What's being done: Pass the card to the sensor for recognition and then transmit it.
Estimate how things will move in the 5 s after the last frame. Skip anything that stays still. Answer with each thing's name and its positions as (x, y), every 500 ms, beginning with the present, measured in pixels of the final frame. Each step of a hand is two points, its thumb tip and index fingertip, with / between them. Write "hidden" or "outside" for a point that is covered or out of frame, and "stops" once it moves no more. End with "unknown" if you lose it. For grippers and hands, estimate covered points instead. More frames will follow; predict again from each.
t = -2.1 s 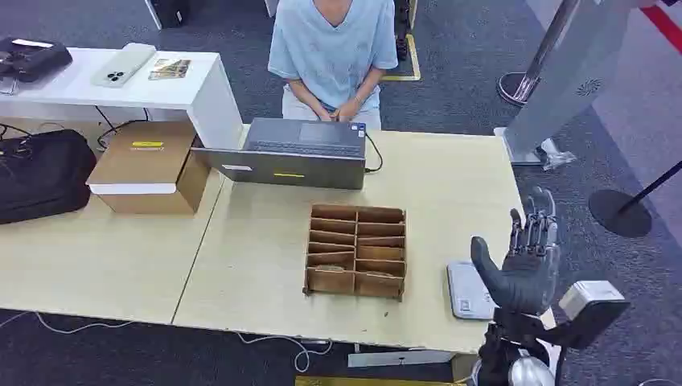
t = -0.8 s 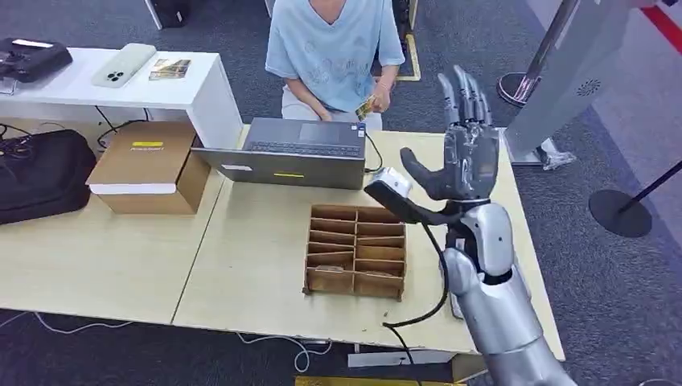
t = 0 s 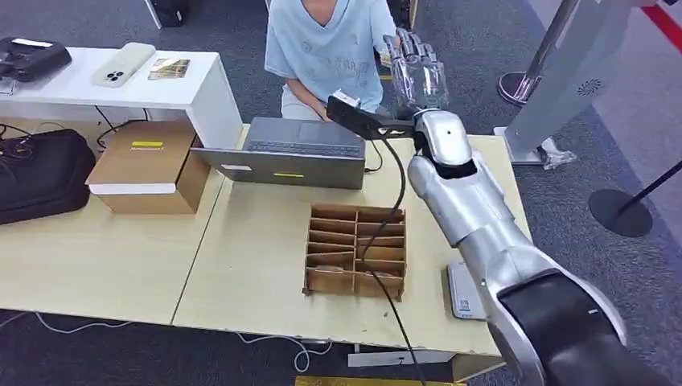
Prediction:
gold printed card: (388, 60) (375, 99) hidden hidden hidden (480, 187) (499, 241) (504, 266) (500, 272) (494, 275) (492, 280)
robot hand: (377, 107)/(388, 37) (377, 105)/(379, 52) (381, 94)/(380, 79) (388, 100)/(389, 85) (428, 134)/(433, 123) (468, 169)/(476, 161) (508, 236)/(516, 230) (515, 261)/(522, 256) (509, 266)/(517, 260) (502, 271)/(511, 264) (500, 275)/(509, 267)
human hand on the right: (390, 51)/(396, 58) (377, 87)/(384, 92) (383, 77)/(391, 82) (384, 77)/(392, 84) (393, 102)/(400, 109) (402, 126)/(408, 134) (405, 135)/(411, 144) stops

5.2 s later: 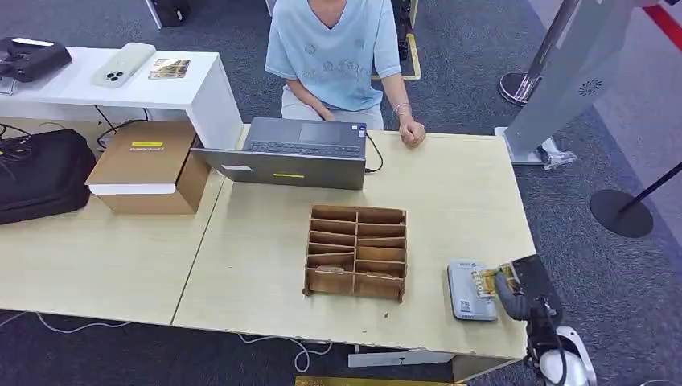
gold printed card: (491, 282) (487, 287) (476, 287) (474, 285) (492, 255) (492, 212) (460, 157) (411, 125) (363, 94) (342, 77) (344, 81)
robot hand: (499, 276)/(508, 269) (496, 280)/(504, 274) (484, 279)/(496, 274) (481, 277)/(492, 272) (496, 250)/(506, 243) (494, 209)/(503, 200) (461, 156)/(468, 144) (410, 129)/(414, 114) (360, 101)/(359, 84) (339, 87)/(336, 67) (341, 90)/(337, 69)
human hand on the right: (404, 135)/(410, 144) (404, 135)/(410, 144) (404, 135)/(410, 144) (404, 135)/(410, 144) (404, 135)/(410, 144) (404, 135)/(410, 144) (404, 135)/(410, 144) (404, 135)/(410, 144) (404, 135)/(410, 144) (404, 135)/(410, 144) (390, 119)/(397, 127)

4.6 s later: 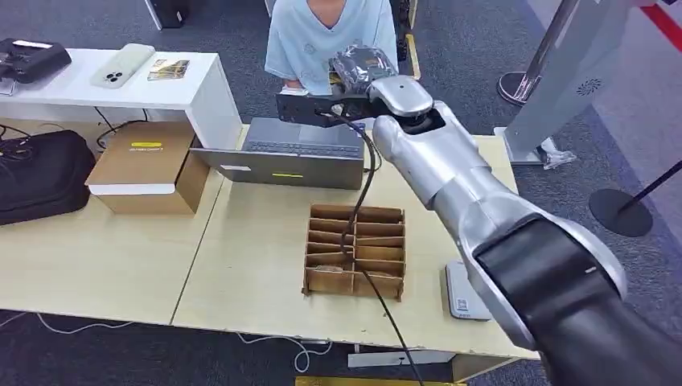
gold printed card: (342, 76) (344, 82) (341, 90) (341, 91) hidden hidden hidden hidden hidden hidden hidden
robot hand: (339, 85)/(336, 65) (341, 91)/(338, 70) (338, 94)/(332, 71) (338, 95)/(332, 70) (335, 98)/(328, 62) (331, 100)/(324, 53) (337, 97)/(340, 35) (341, 97)/(347, 29) (353, 99)/(378, 21) (387, 135)/(425, 57) (418, 197)/(466, 119)
human hand on the right: (404, 135)/(410, 144) (387, 115)/(393, 123) (347, 92)/(355, 98) (342, 89)/(350, 95) (343, 96)/(350, 102) (344, 103)/(351, 110) (332, 115)/(336, 123) (325, 116)/(328, 124) (329, 117)/(332, 124) (333, 117)/(335, 124) (335, 117)/(337, 124)

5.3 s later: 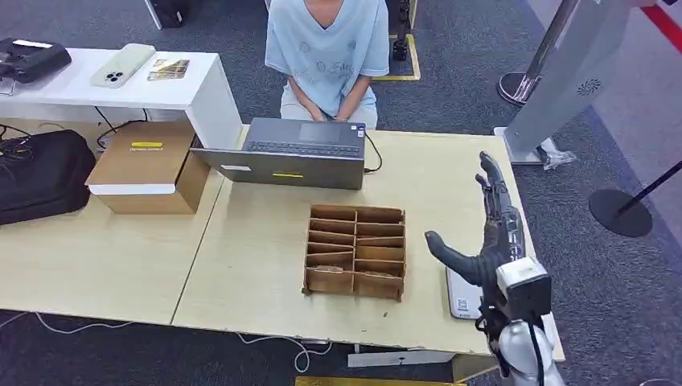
robot hand: (429, 236)/(483, 155) (445, 254)/(502, 195) (439, 264)/(486, 204) (433, 275)/(470, 213) (425, 277)/(444, 228) (399, 286)/(409, 245) (388, 290)/(395, 255) (382, 292)/(386, 263) (385, 287)/(386, 270) (389, 285)/(389, 275) (392, 281)/(391, 271)

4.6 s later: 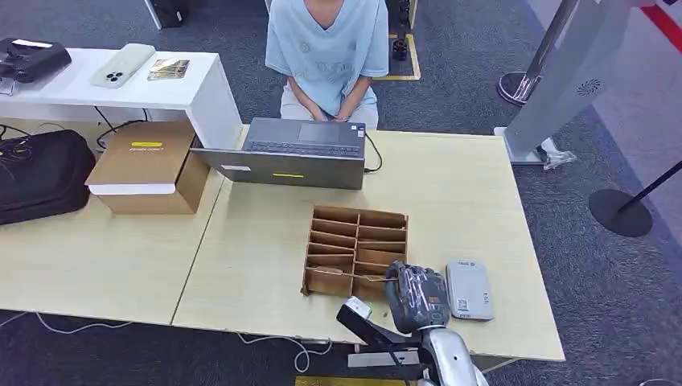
gold printed card: (380, 279) (379, 275) (378, 271) (379, 267) (379, 264) (379, 261) (378, 257) (384, 232) (390, 207) (395, 179) (396, 136)
robot hand: (390, 285)/(389, 275) (392, 280)/(391, 270) (394, 275)/(393, 264) (394, 272)/(392, 261) (394, 270)/(391, 258) (395, 268)/(391, 256) (395, 265)/(391, 254) (401, 243)/(397, 231) (408, 221)/(403, 207) (413, 193)/(408, 179) (415, 146)/(410, 131)

